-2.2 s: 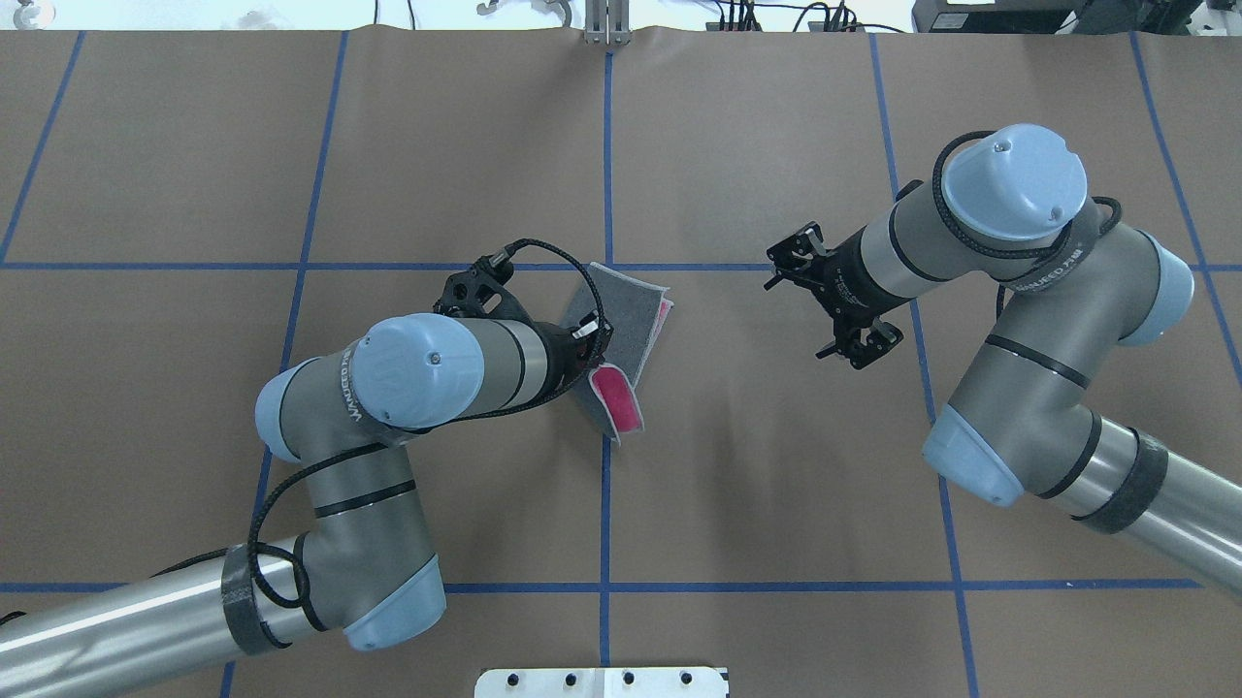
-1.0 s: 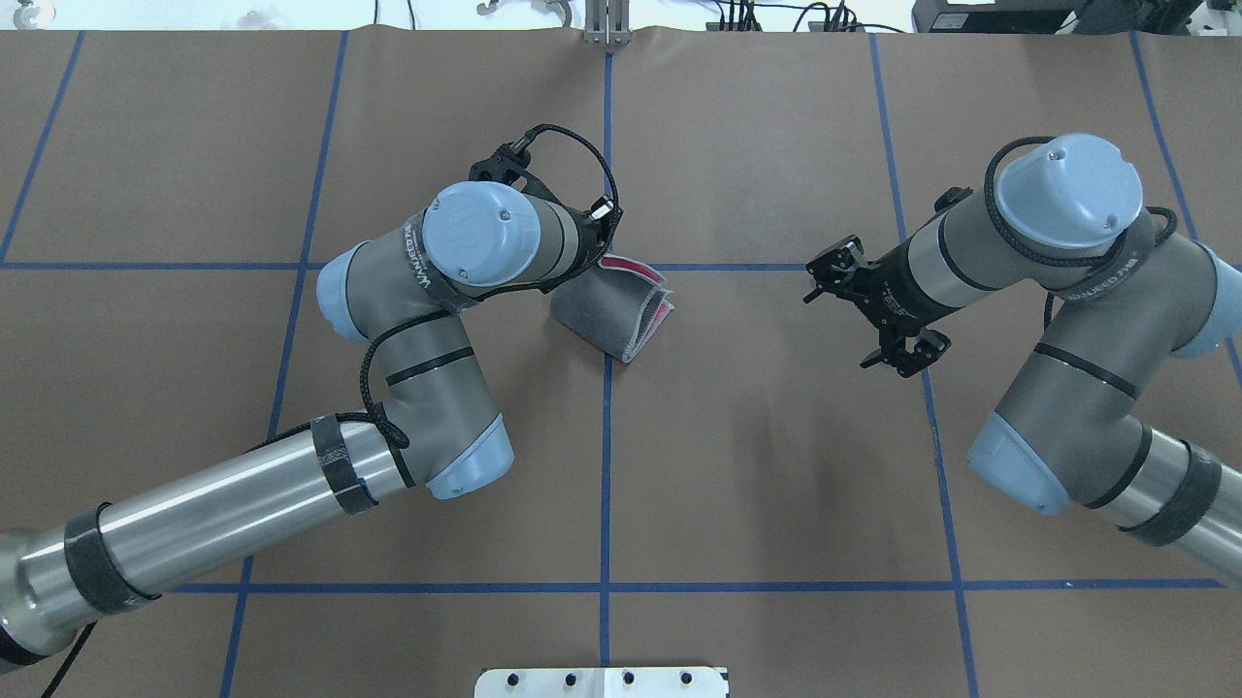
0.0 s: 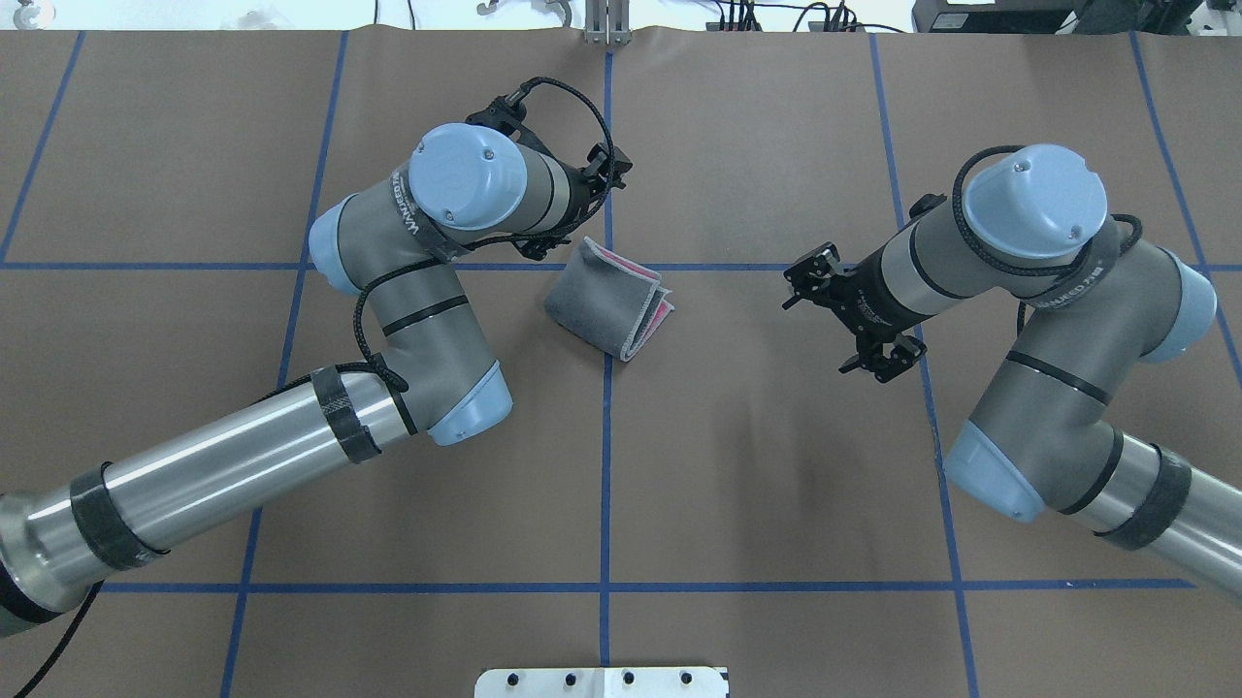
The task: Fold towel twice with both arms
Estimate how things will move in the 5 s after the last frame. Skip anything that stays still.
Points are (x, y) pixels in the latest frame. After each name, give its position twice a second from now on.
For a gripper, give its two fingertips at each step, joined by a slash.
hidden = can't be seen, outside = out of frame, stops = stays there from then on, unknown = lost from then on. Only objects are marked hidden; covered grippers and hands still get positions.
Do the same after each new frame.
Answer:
robot's left gripper: (564, 237)/(614, 186) (477, 288)/(527, 237) (407, 324)/(459, 272) (400, 326)/(452, 274) (401, 326)/(452, 275) (403, 328)/(454, 276) (406, 328)/(458, 277) stops
robot's right gripper: (789, 306)/(841, 363) (704, 291)/(755, 343) (642, 268)/(695, 296) (625, 259)/(668, 266) (637, 261)/(662, 261) (639, 269)/(666, 268) (642, 276)/(666, 275) (652, 276)/(654, 276) (651, 273)/(651, 273) (665, 280)/(665, 280) (663, 286)/(663, 286)

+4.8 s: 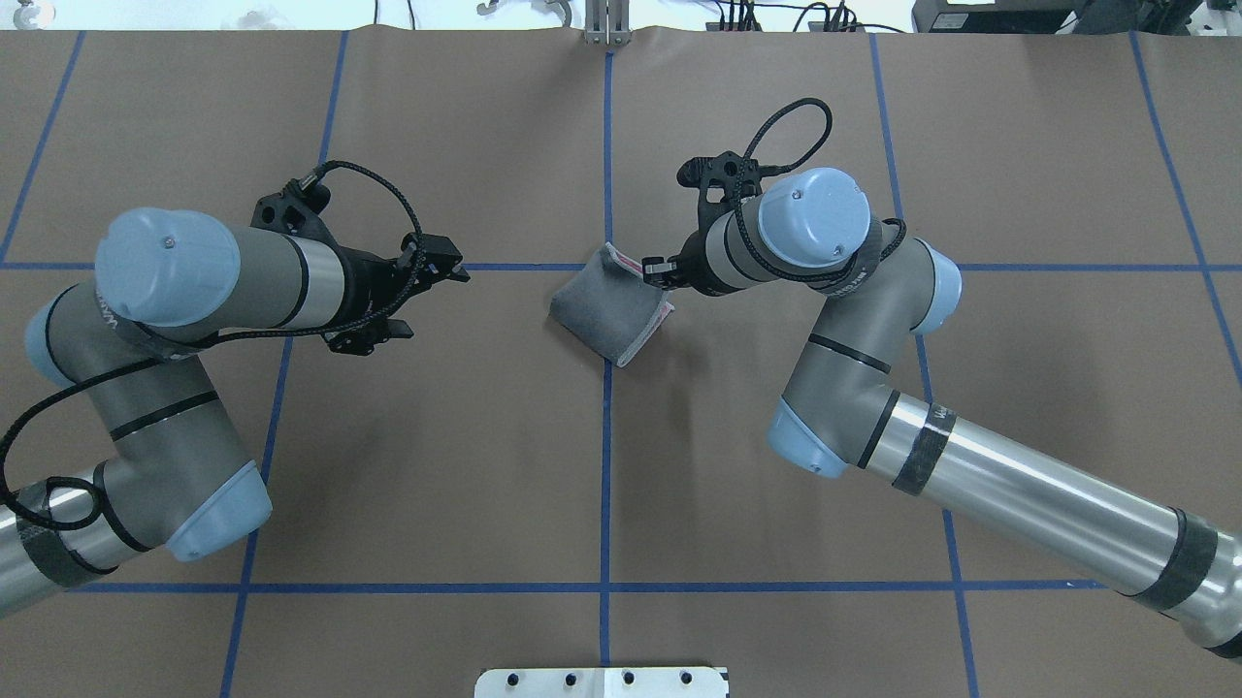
robot's left gripper: (414, 329)/(465, 277) (420, 328)/(472, 276) (475, 303)/(526, 249) (542, 269)/(591, 216) (593, 285)/(638, 236) (589, 295)/(633, 249) (594, 296)/(637, 249) (609, 291)/(654, 243) (615, 323)/(661, 277) stops
robot's right gripper: (664, 285)/(664, 285) (663, 287)/(663, 287) (657, 284)/(680, 283) (699, 266)/(761, 265) (815, 252)/(873, 252) (857, 250)/(915, 250) (862, 247)/(920, 247) (863, 249)/(921, 249) (864, 247)/(922, 248) (867, 242)/(925, 243) (887, 234)/(945, 238)

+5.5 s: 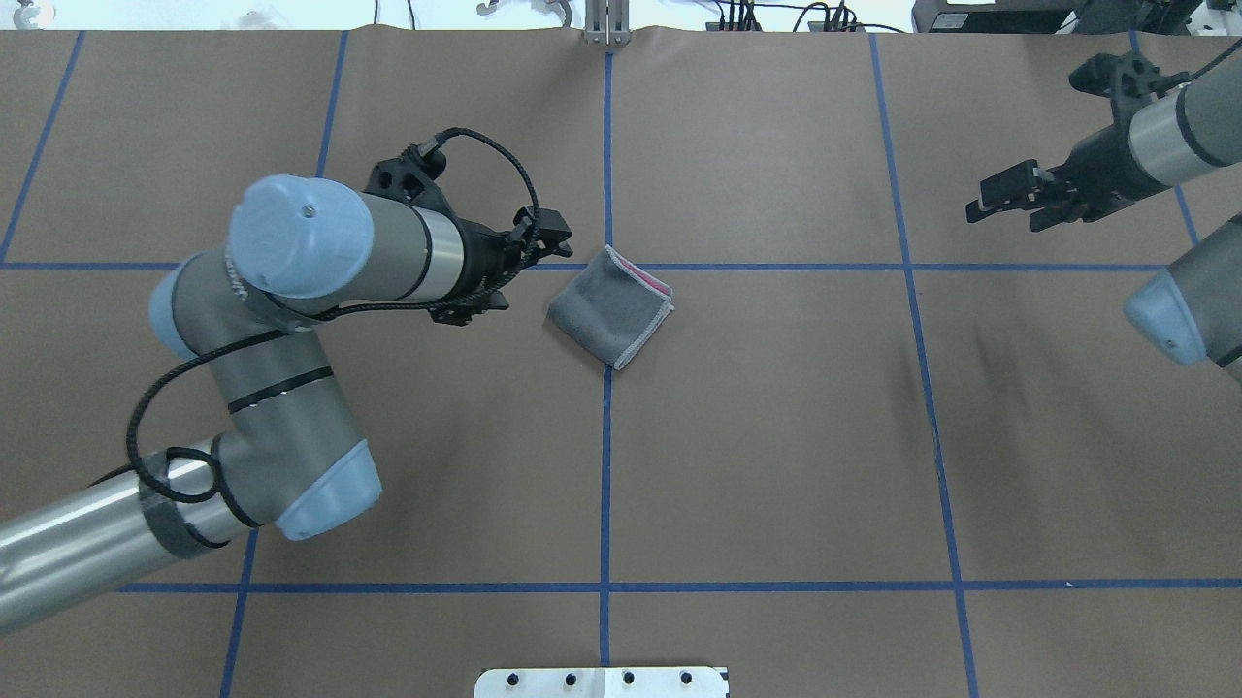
robot's left gripper: (446, 290)/(511, 249) (172, 249)/(263, 253) outside/(16, 280) outside outside outside outside outside outside stops
robot's right gripper: (1008, 214)/(1067, 221) (1139, 233)/(1203, 230) outside outside outside outside outside outside stops

